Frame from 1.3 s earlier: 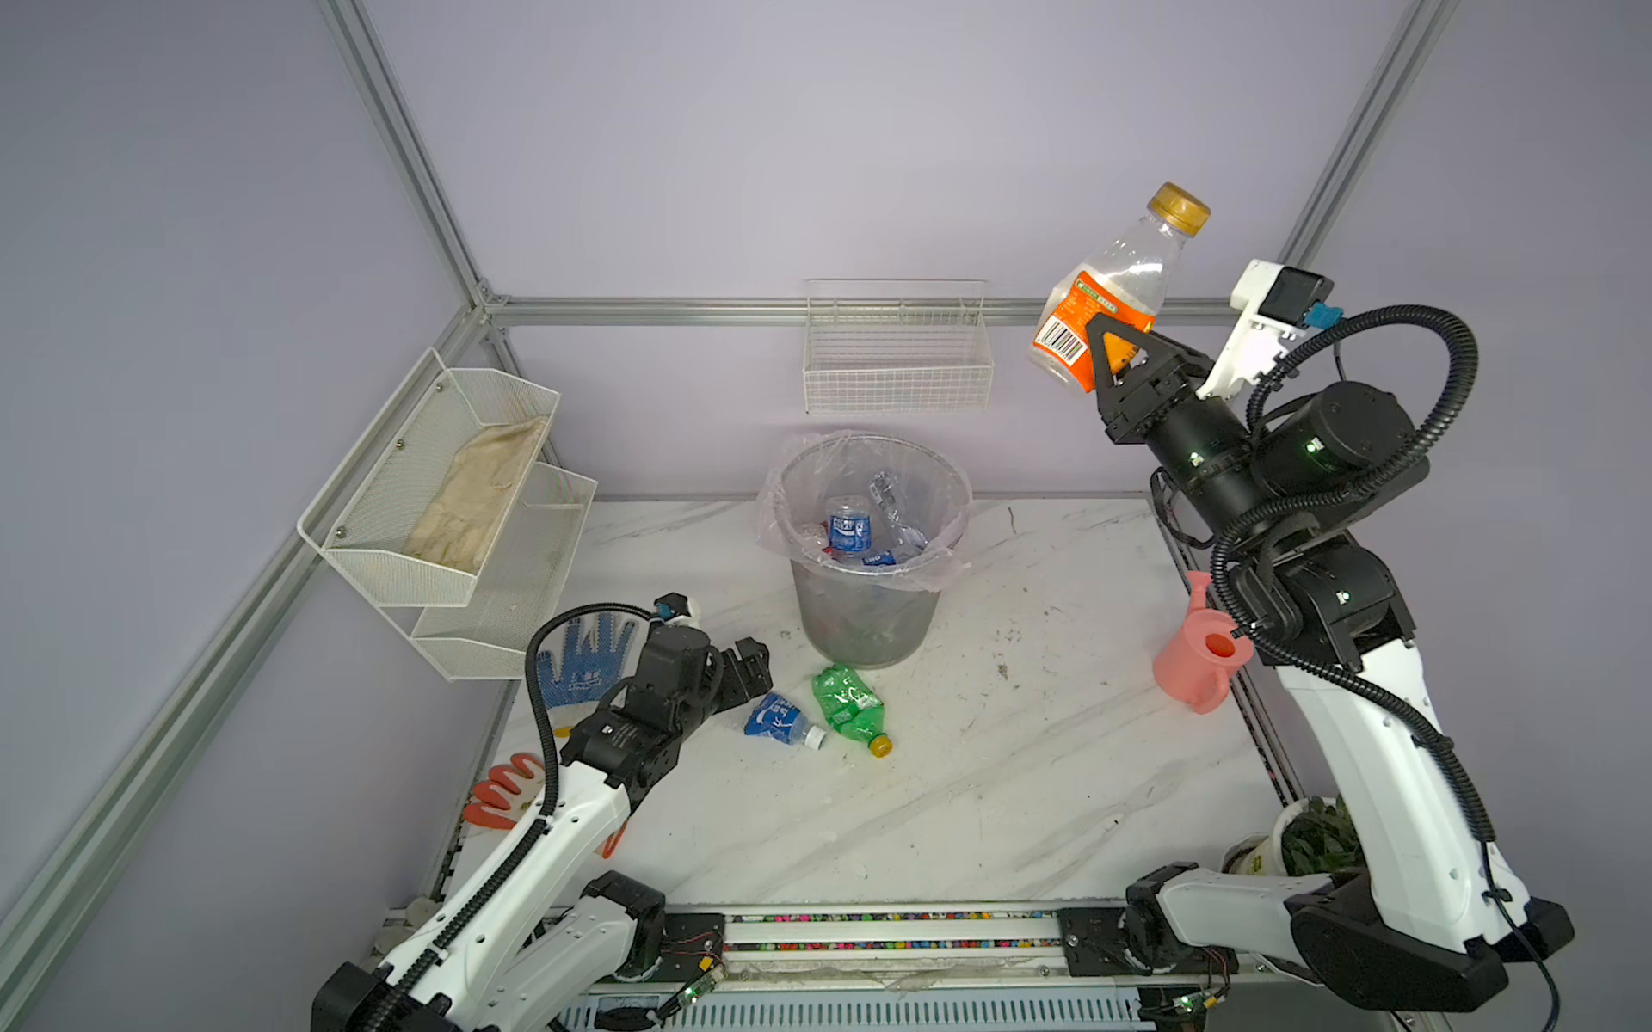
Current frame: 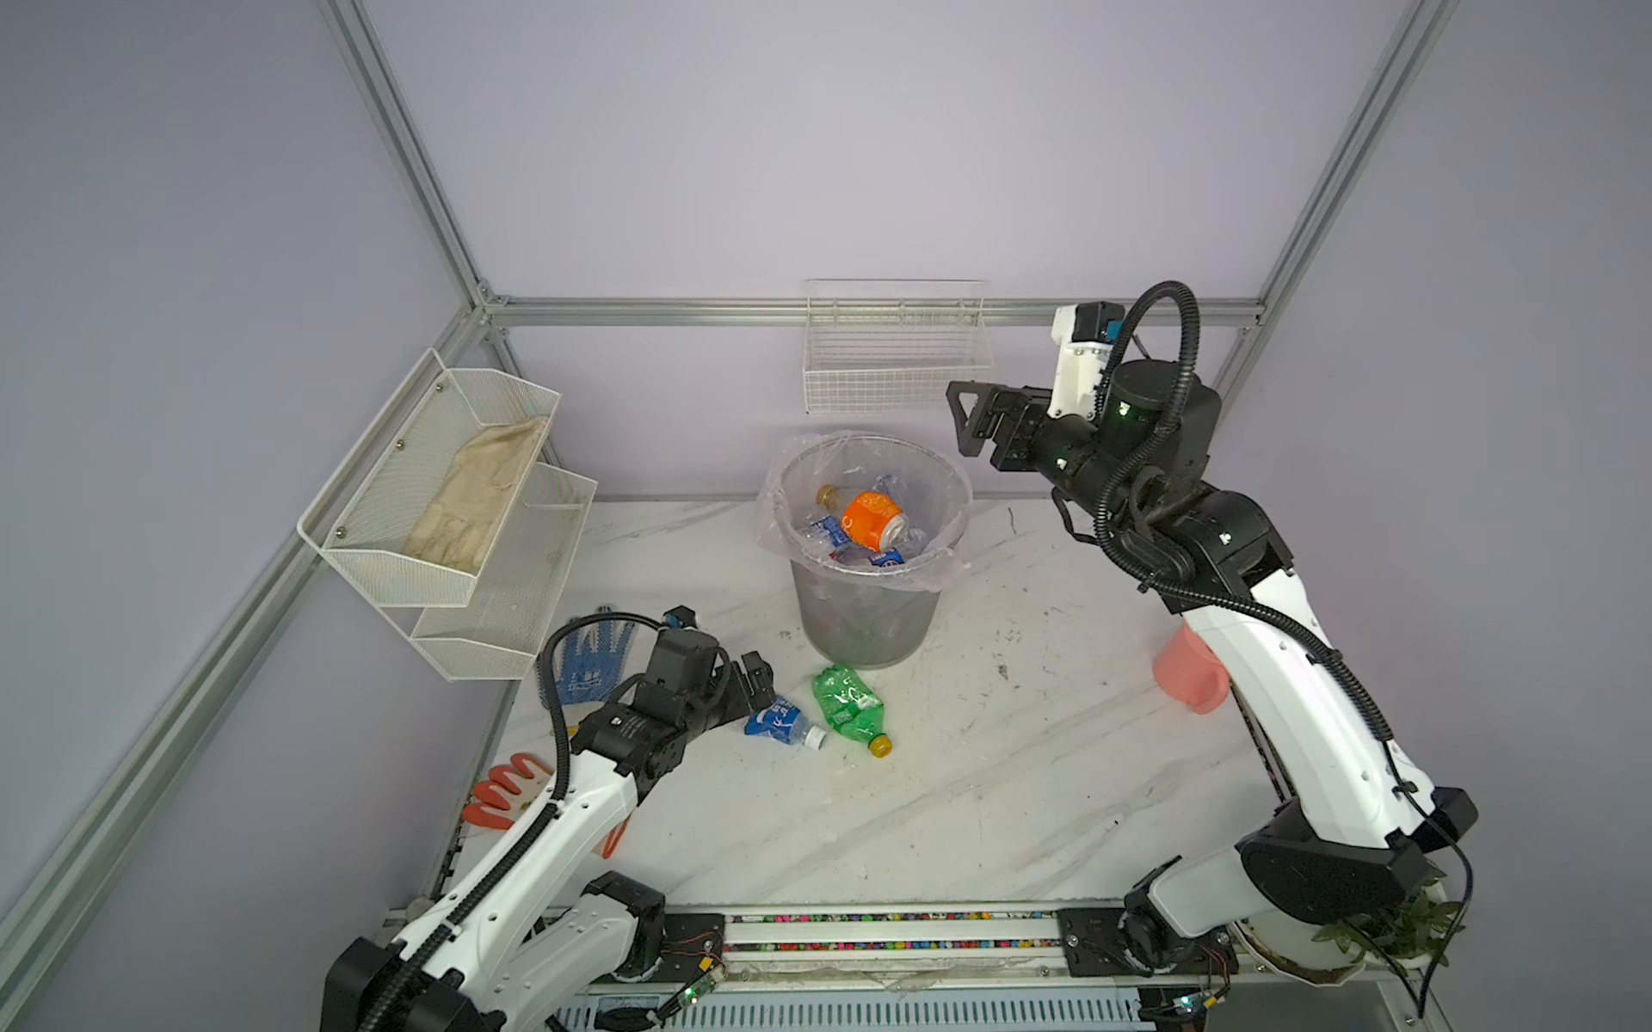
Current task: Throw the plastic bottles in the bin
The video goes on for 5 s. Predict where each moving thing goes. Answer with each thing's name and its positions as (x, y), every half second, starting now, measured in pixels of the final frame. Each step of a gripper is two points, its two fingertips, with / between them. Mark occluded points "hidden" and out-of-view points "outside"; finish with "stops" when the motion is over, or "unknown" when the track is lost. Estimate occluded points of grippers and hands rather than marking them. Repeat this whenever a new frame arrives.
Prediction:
blue-label clear plastic bottle: (767, 715) (769, 715) (770, 715) (765, 686) (730, 540) (770, 430) (844, 392) (863, 450) (827, 498) stops
robot's left gripper: (708, 694)/(769, 670) (716, 732)/(772, 696) (722, 736)/(770, 695) (750, 702)/(758, 696) (711, 544)/(720, 540) (743, 404)/(755, 405) (832, 367)/(845, 370) (834, 425)/(896, 442) (763, 392)/(851, 412) (731, 456)/(818, 474) (667, 545)/(748, 544)
robot's right gripper: (948, 388)/(1017, 393) (944, 436)/(1013, 441) (947, 459)/(1015, 464) (985, 471)/(1054, 478) (998, 485)/(1066, 494) (1001, 490)/(1067, 500) (1011, 501)/(1077, 512) (1017, 508)/(1083, 518) (1000, 533)/(1065, 536) (911, 623)/(964, 599) (870, 716)/(920, 687)

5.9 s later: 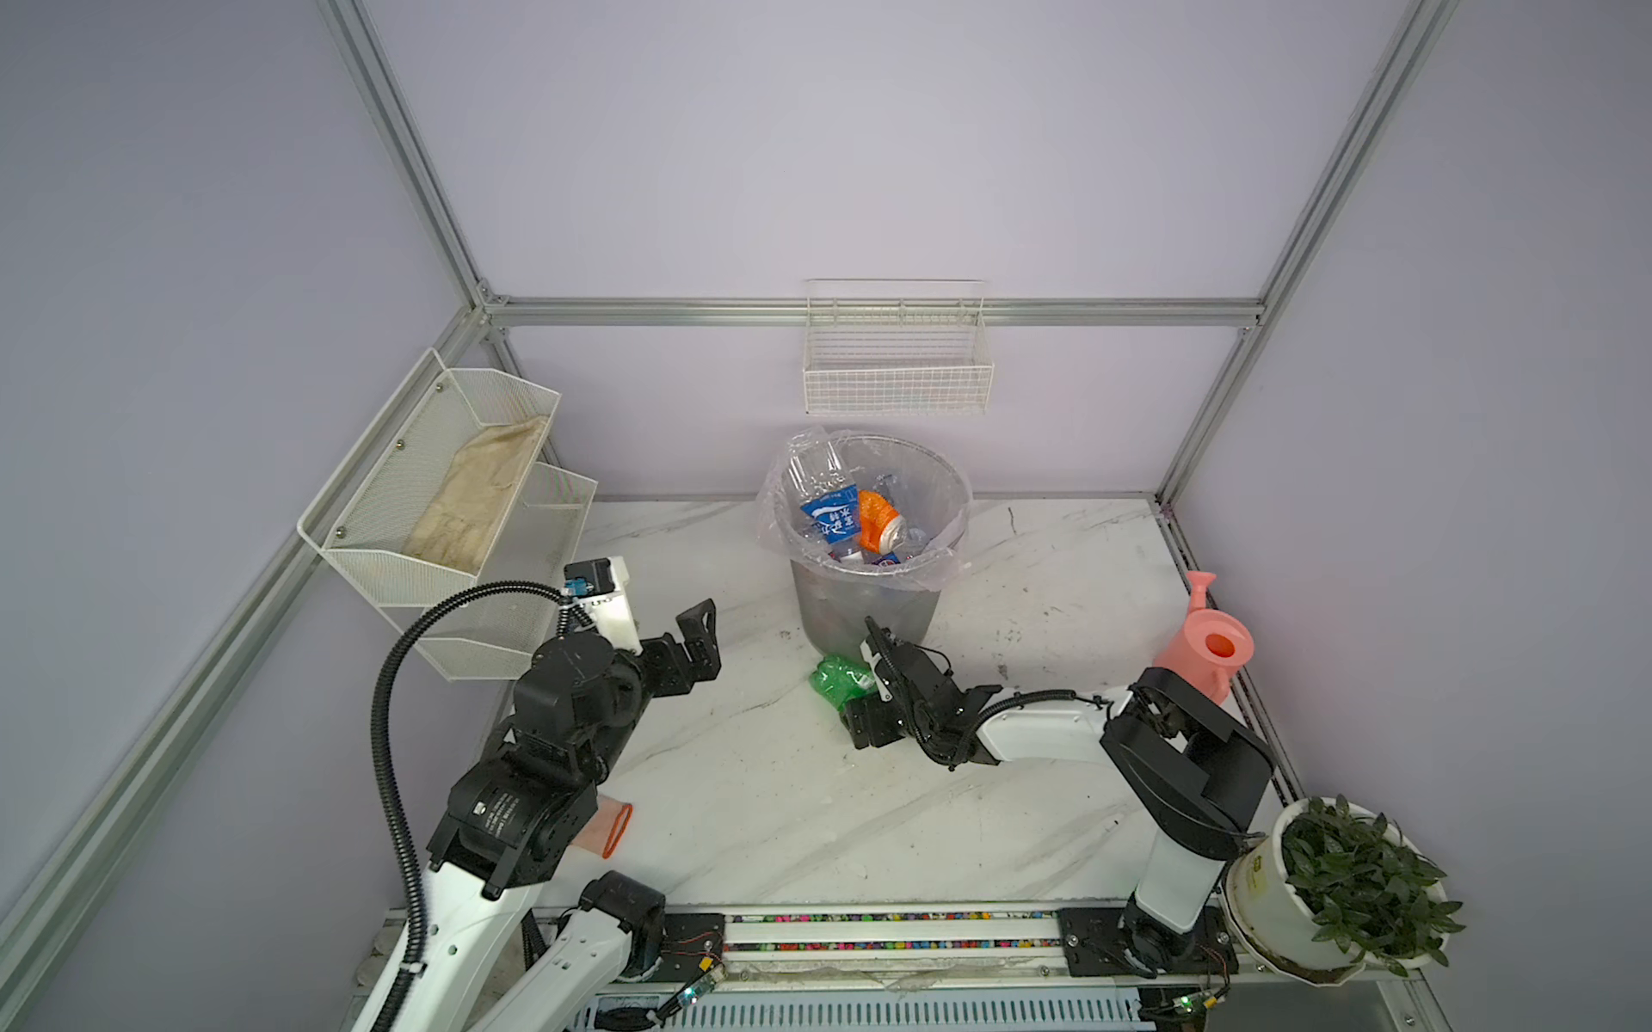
crushed green plastic bottle: (849, 689) (852, 689) (831, 580) (821, 457) (818, 379) (842, 379) (889, 465) (909, 493) stops
robot's left gripper: (635, 614)/(713, 604) (631, 615)/(710, 604) (621, 618)/(700, 605) (612, 624)/(692, 611) (610, 625)/(690, 612) (606, 625)/(687, 614) (602, 628)/(683, 616) (603, 627)/(684, 616) (608, 628)/(689, 610) (593, 636)/(674, 615) (559, 650)/(633, 622)
robot's right gripper: (840, 717)/(886, 701) (853, 717)/(876, 709) (821, 669)/(847, 655) (821, 504)/(857, 489) (822, 432)/(863, 416) (840, 427)/(875, 416) (876, 454)/(915, 447) (893, 452)/(966, 444) (911, 492)/(984, 479) (982, 545)/(1051, 536) (1040, 603)/(1110, 609)

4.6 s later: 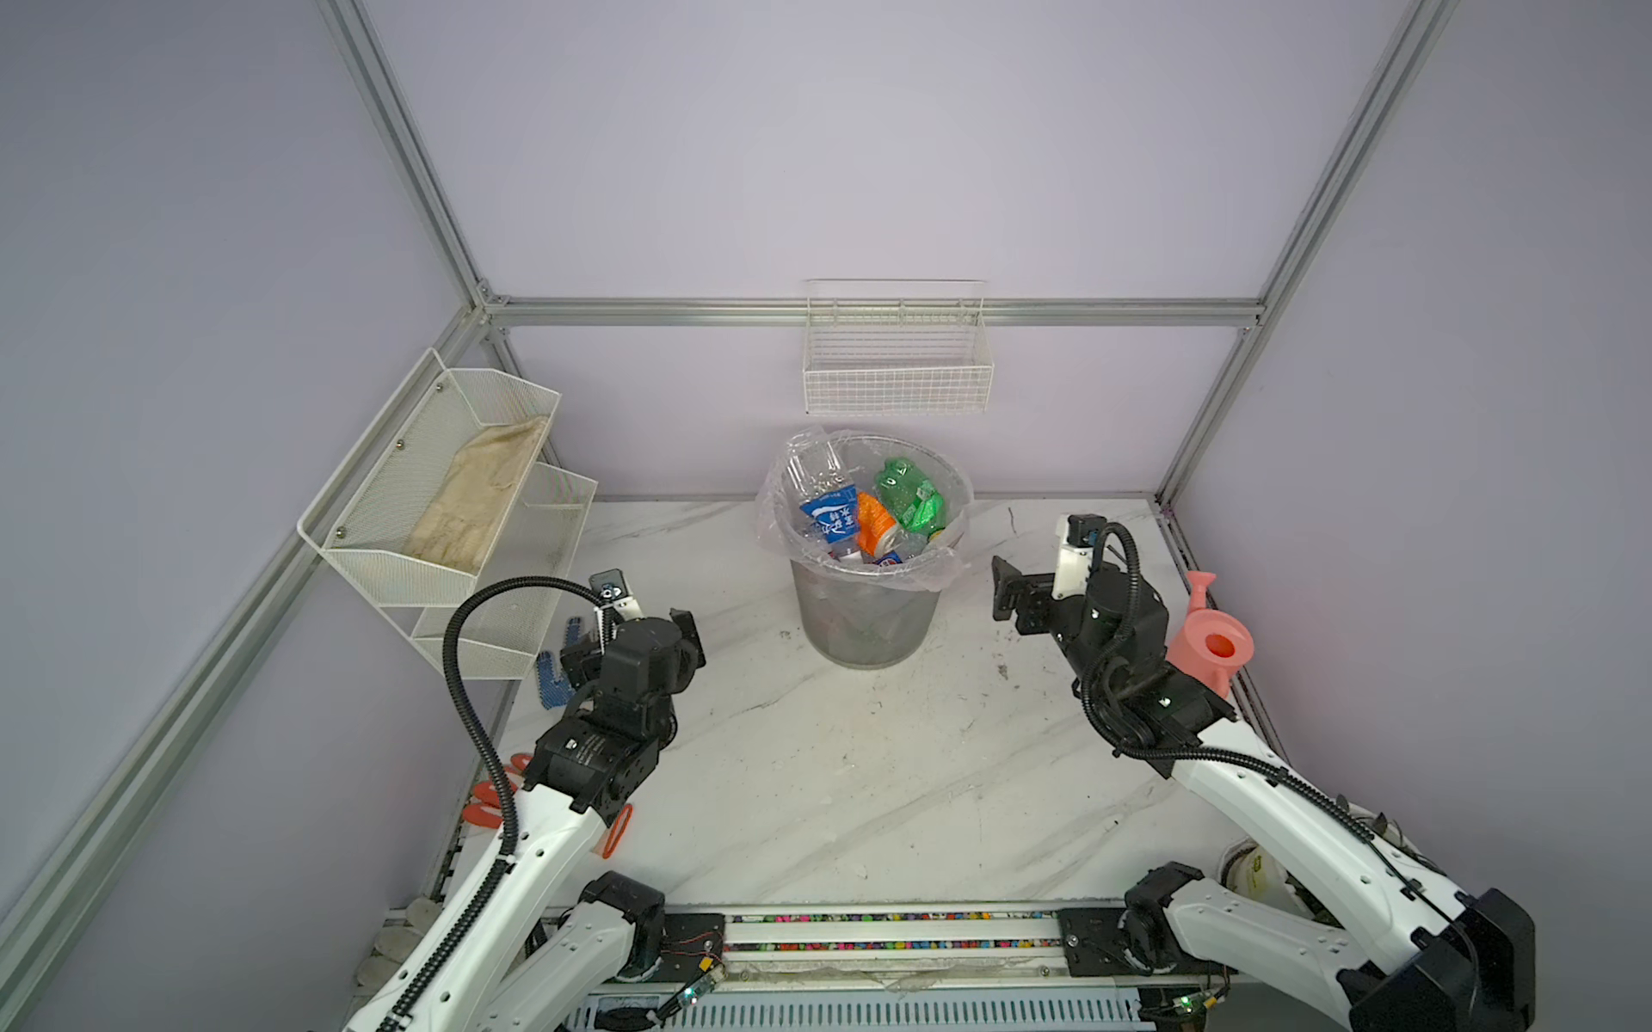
robot's left gripper: (591, 635)/(671, 613) (564, 662)/(635, 637) (585, 711)/(651, 692) (580, 691)/(646, 668) (577, 669)/(644, 644) (578, 657)/(644, 631) (587, 659)/(655, 633) (614, 649)/(683, 634) stops
robot's right gripper: (996, 559)/(1065, 553) (1045, 608)/(1115, 614) (1062, 642)/(1131, 655) (1061, 629)/(1130, 643) (1075, 610)/(1141, 629) (1067, 630)/(1131, 646) (1047, 626)/(1111, 633) (1046, 621)/(1110, 628) (1065, 584)/(1126, 598) stops

